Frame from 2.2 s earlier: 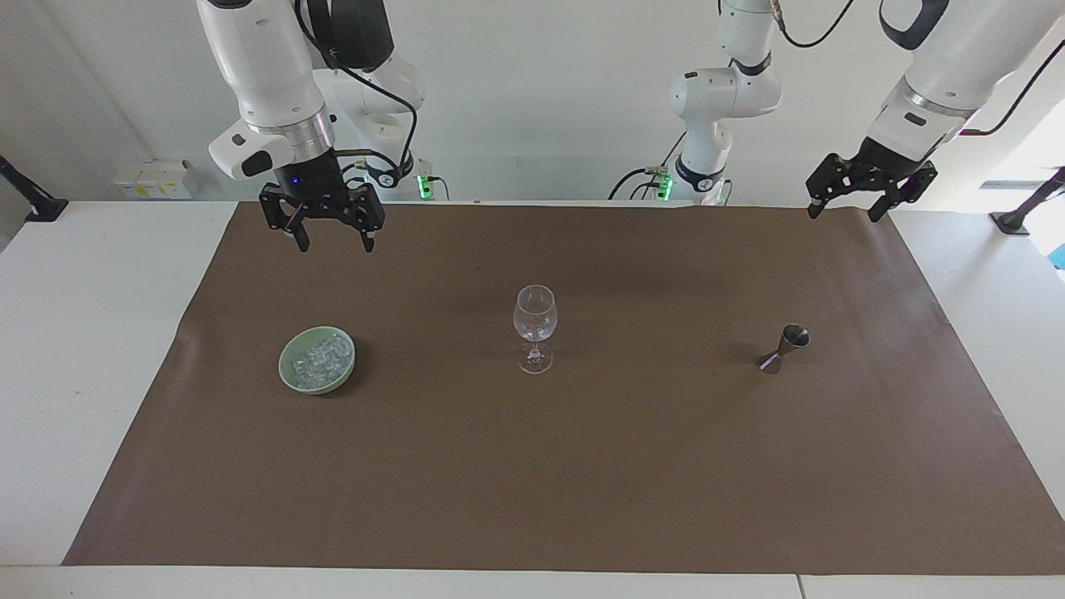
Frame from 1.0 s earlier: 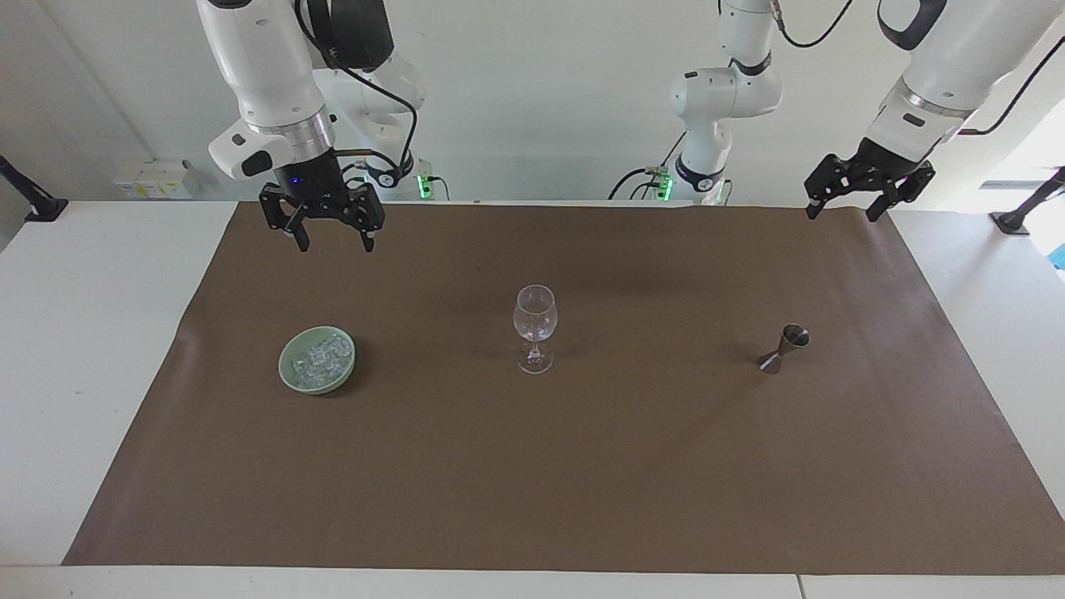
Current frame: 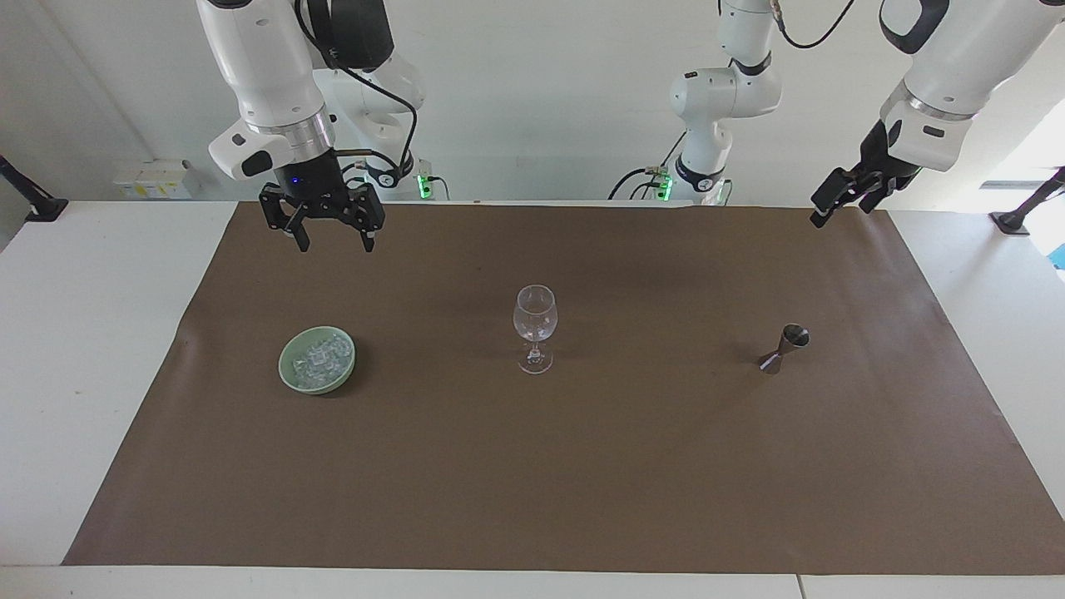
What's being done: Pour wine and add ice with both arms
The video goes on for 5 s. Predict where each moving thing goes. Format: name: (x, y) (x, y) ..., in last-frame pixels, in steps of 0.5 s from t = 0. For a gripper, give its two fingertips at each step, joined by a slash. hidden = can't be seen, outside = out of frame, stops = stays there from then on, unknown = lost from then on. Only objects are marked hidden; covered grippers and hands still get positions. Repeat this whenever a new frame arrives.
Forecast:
robot's left gripper: (819, 222)/(863, 209) (832, 234)/(855, 209) (839, 249)/(842, 217) (850, 289)/(835, 252) (849, 316)/(823, 278) (840, 339)/(807, 302) (826, 347)/(792, 311) (815, 358)/(778, 325) (803, 364)/(764, 334) (793, 365)/(764, 342) (784, 361)/(769, 350)

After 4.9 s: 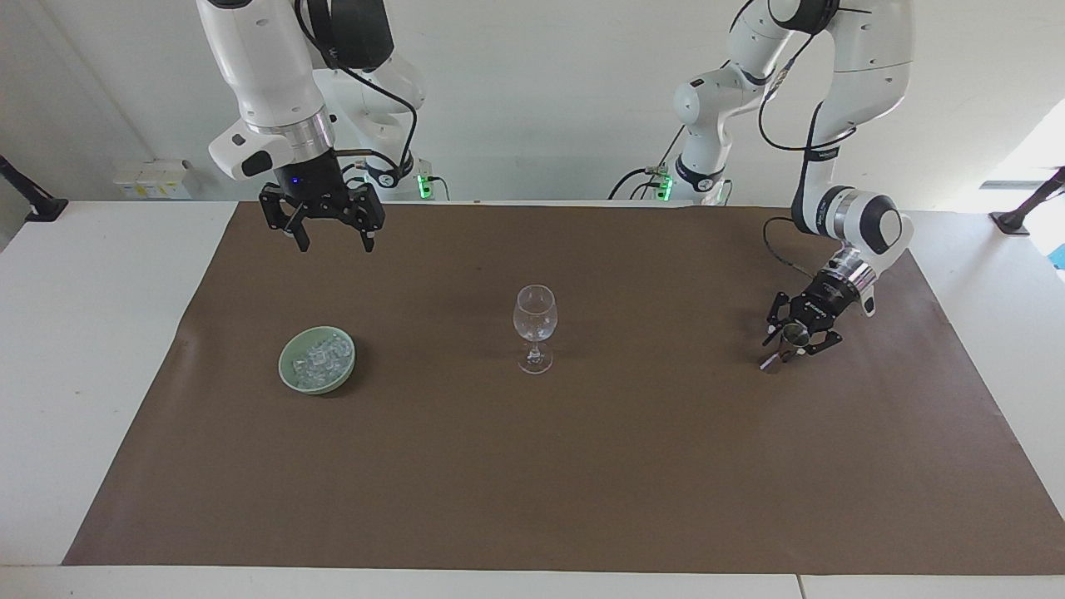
metal jigger: (784, 349) (784, 348) (786, 353) (774, 361) (738, 353) (676, 339) (622, 322) (590, 314) (574, 310) (569, 308) (564, 305)
robot's left gripper: (786, 362)/(767, 347) (784, 361)/(775, 354) (787, 365)/(778, 359) (777, 378)/(768, 371) (741, 370)/(731, 363) (680, 358)/(670, 351) (626, 340)/(616, 333) (589, 330)/(580, 324) (578, 327)/(569, 321) (572, 323)/(564, 318) (566, 318)/(559, 314)

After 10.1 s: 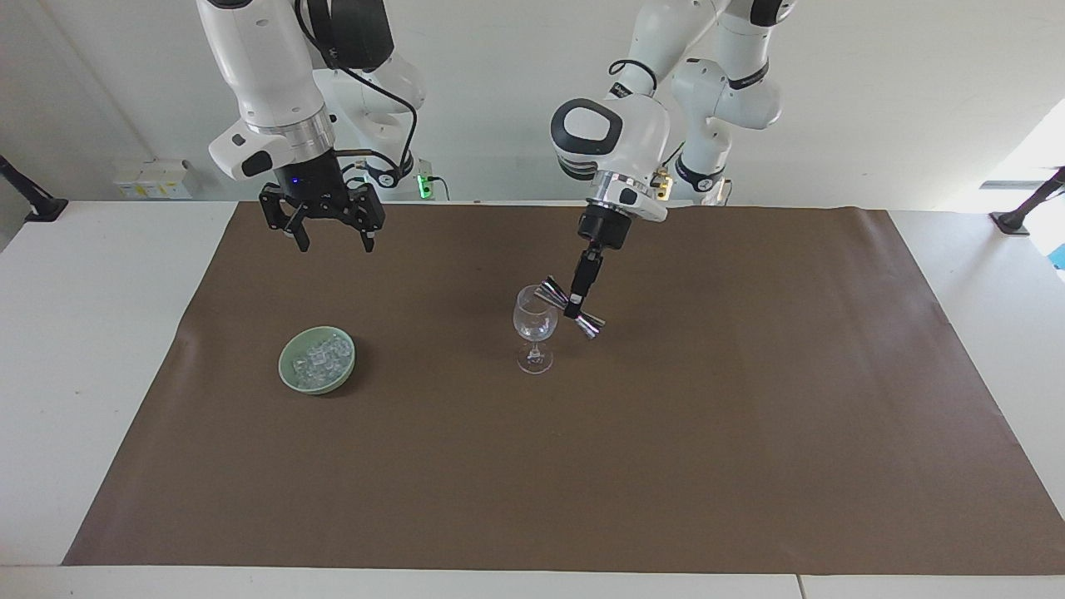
metal jigger: (569, 308) (569, 307) (566, 306) (561, 306) (562, 308) (562, 308) (562, 308) (562, 308) (562, 307) (574, 307) (597, 315)
robot's left gripper: (570, 319)/(570, 319) (569, 319)/(570, 319) (566, 317)/(567, 317) (562, 317)/(564, 318) (563, 319)/(566, 320) (563, 319)/(566, 320) (562, 318)/(566, 320) (562, 317)/(565, 319) (560, 317)/(564, 318) (575, 317)/(574, 316) (600, 328)/(593, 325)
robot's right gripper: (308, 247)/(367, 248) (308, 247)/(367, 248) (308, 247)/(367, 248) (308, 247)/(367, 247) (298, 245)/(357, 247) (287, 239)/(346, 240) (279, 236)/(339, 237) stops

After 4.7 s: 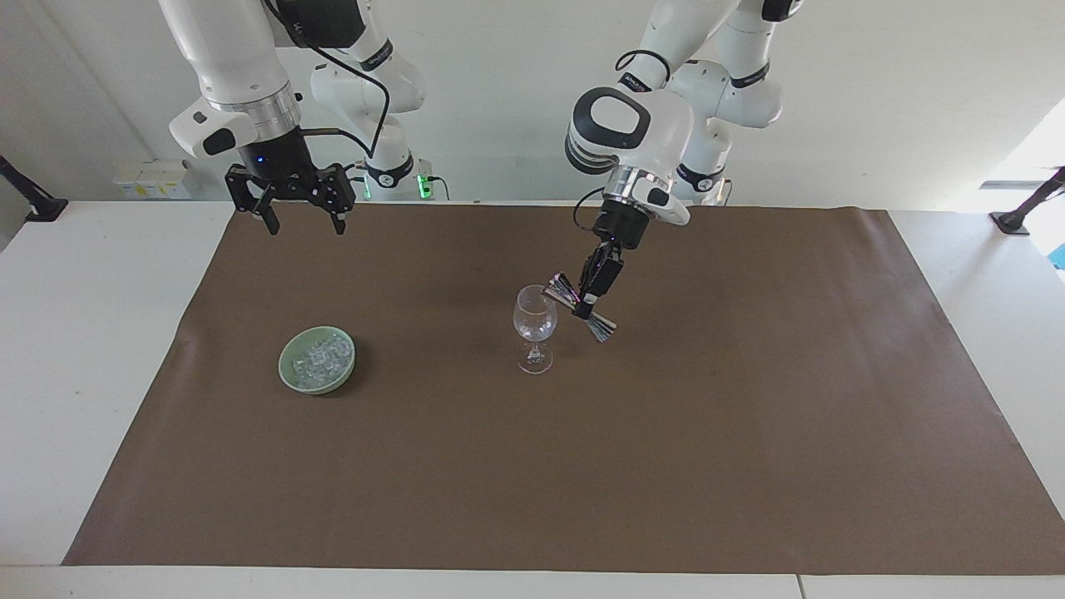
metal jigger: (579, 308) (605, 318) (668, 332) (718, 332) (755, 328) (777, 325) (783, 326) (780, 331) (775, 335) stops
robot's left gripper: (583, 319)/(580, 319) (612, 333)/(603, 329) (673, 350)/(662, 345) (724, 349)/(712, 344) (754, 345)/(743, 339) (781, 340)/(771, 333) (781, 344)/(772, 337) (777, 348)/(768, 341) (777, 349)/(768, 343) (769, 350)/(761, 343) (772, 352)/(758, 341)
robot's right gripper: (278, 230)/(339, 230) (282, 234)/(342, 234) (280, 237)/(340, 238) (261, 244)/(318, 247) (266, 260)/(322, 263) (273, 295)/(326, 299) (287, 329)/(336, 332) (288, 351)/(330, 351) (296, 352)/(333, 351) (302, 354)/(329, 353) (306, 355)/(326, 354)

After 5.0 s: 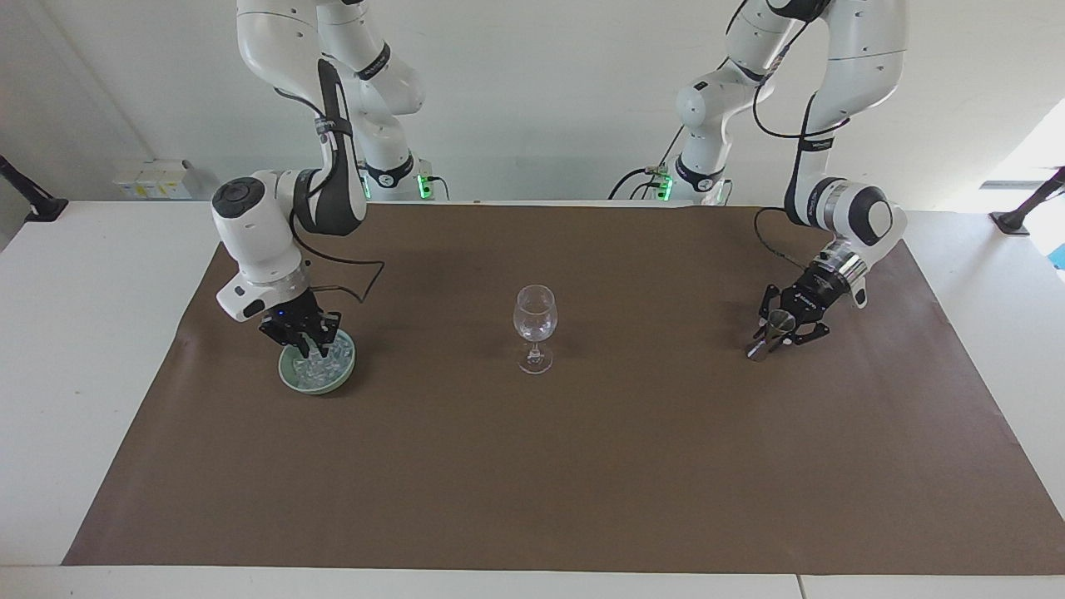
clear ice cube: (314, 356) (313, 354) (311, 345) (338, 286) (410, 280) (483, 283) (525, 284) (534, 285) (537, 285) (536, 287) (535, 295)
robot's left gripper: (773, 352)/(757, 340) (785, 354)/(749, 323) (805, 347)/(776, 314) (839, 336)/(819, 305) (873, 326)/(867, 300) (903, 296)/(916, 276) (910, 266)/(935, 251) (886, 256)/(925, 246) (863, 232)/(913, 225) (838, 215)/(893, 209) (826, 224)/(880, 221)
robot's right gripper: (307, 355)/(325, 354) (308, 354)/(320, 353) (316, 323)/(330, 322) (334, 279)/(348, 279) (407, 276)/(421, 276) (479, 280)/(492, 278) (521, 283)/(534, 281) (532, 282)/(544, 280) stops

